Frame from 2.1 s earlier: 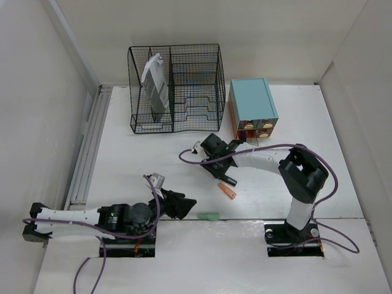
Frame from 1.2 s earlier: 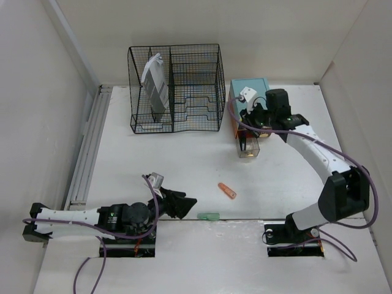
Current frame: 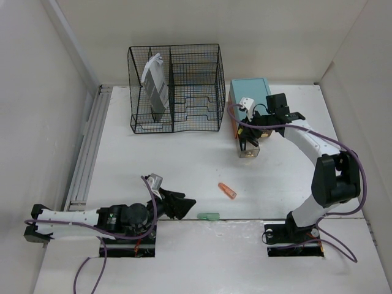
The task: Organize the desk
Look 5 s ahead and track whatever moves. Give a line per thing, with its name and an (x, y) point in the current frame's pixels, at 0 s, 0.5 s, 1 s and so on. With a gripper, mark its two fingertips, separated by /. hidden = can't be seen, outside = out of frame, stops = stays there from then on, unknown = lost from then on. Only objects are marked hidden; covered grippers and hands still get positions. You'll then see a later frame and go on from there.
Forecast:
clear drawer with gold handle: (247, 145) (247, 145) (247, 145) (247, 145) hidden hidden (245, 129) stops
robot's right gripper: (240, 135)/(242, 131) (240, 136)/(243, 131) (248, 155)/(248, 155) (247, 151)/(247, 151) (250, 138)/(250, 138) (255, 131)/(268, 116) (260, 134)/(270, 132) (262, 139)/(271, 142) (259, 135)/(267, 140) (261, 133)/(267, 138) (264, 132)/(267, 135)

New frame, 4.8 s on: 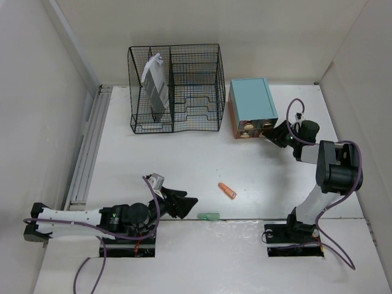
clear drawer with gold handle: (262, 129) (262, 129) (262, 129) (262, 129) (262, 129) (262, 129) (263, 131) (264, 136) (265, 140) stops
robot's left gripper: (187, 192)/(197, 198) (187, 192)/(197, 198) (187, 192)/(197, 198) (187, 192)/(197, 198) (186, 191)/(196, 197) (186, 191)/(197, 197) (186, 191)/(197, 197) (186, 191)/(197, 197) (187, 190)/(197, 197) (199, 195)/(200, 196) (198, 209)/(207, 215)
robot's right gripper: (264, 133)/(267, 135) (263, 132)/(267, 136) (259, 133)/(263, 137) (258, 131)/(262, 135) (258, 131)/(263, 136) (259, 131)/(262, 135) (260, 138)/(263, 141) (261, 147)/(267, 151) (256, 150)/(263, 152) (218, 152)/(226, 133) (223, 180)/(227, 167)

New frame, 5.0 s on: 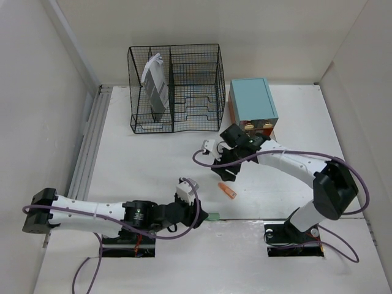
small orange stationery case: (227, 190) (227, 190) (227, 190) (235, 173) (243, 148) (257, 134) (262, 132) (265, 133) (268, 136) (267, 138) (263, 141)
robot's left gripper: (199, 208)/(208, 214) (195, 213)/(204, 219) stops
robot's right gripper: (223, 179)/(226, 167) (223, 192)/(226, 177) (224, 193)/(227, 180) (226, 186)/(227, 182) (237, 147)/(239, 143) (250, 134)/(252, 130) (256, 132)/(258, 128) (261, 131)/(262, 127) (263, 137)/(265, 133) (266, 136)/(268, 130) (262, 135)/(262, 135)

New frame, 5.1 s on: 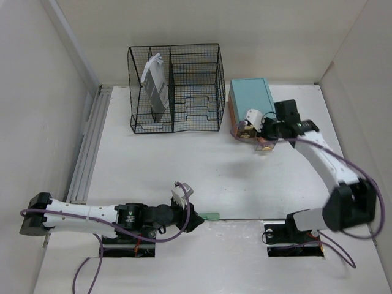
robot's left gripper: (198, 214)/(203, 219) (199, 210)/(207, 216) (171, 194)/(180, 191) (164, 188)/(174, 185) (152, 185)/(162, 180) (150, 185)/(160, 180) (149, 184)/(159, 179) (151, 183)/(160, 178) (154, 182)/(162, 177) stops
robot's right gripper: (262, 135)/(262, 135) (229, 163)/(229, 156) (229, 204)/(224, 187) (215, 218)/(208, 204) (213, 225)/(207, 212) (206, 218)/(203, 212) (203, 212)/(201, 207) (217, 172)/(218, 167) (248, 141)/(251, 137) (262, 136)/(265, 132) (265, 133)/(268, 129)

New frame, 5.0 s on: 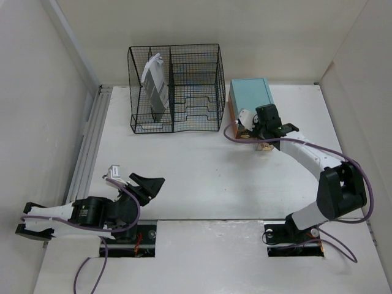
small orange stationery case: (263, 141) (263, 141) (264, 140) hidden hidden (265, 138) (265, 138) (265, 138) (265, 138) (264, 137) (263, 132)
small green stationery case: hidden hidden (260, 142) hidden hidden (259, 140) (259, 140) (259, 140) (259, 140) (259, 139) (258, 133)
clear drawer with gold handle: (265, 140) (265, 140) (265, 140) (265, 140) hidden (265, 138) (265, 138) (265, 138) (265, 138) (264, 137) (263, 132)
robot's left gripper: (154, 184)/(163, 178) (154, 185)/(163, 179) (155, 185)/(163, 179) (156, 184)/(164, 178) (160, 184)/(168, 179) (190, 180)/(200, 178) (217, 166)/(226, 166) (213, 172)/(221, 173) (209, 174)/(216, 175) stops
robot's right gripper: (265, 134)/(268, 129) (264, 135)/(267, 129) (263, 132)/(263, 132) (264, 161)/(264, 161) (269, 150)/(269, 150) (268, 131)/(268, 131) (282, 119)/(282, 119) (276, 143)/(276, 143) (276, 149)/(276, 149) (271, 146)/(271, 146) (266, 140)/(266, 140)

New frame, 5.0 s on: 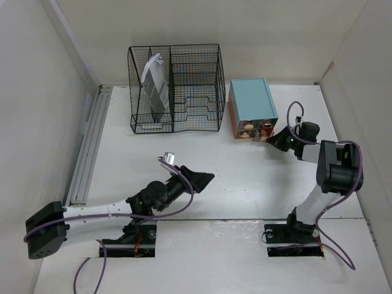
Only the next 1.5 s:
robot's left gripper: (207, 173)/(213, 174) (206, 173)/(212, 174) (204, 174)/(215, 176) (202, 149)/(224, 155)
robot's right gripper: (266, 139)/(266, 139) (264, 135)/(264, 135) (268, 130)/(268, 130) (266, 112)/(287, 105)

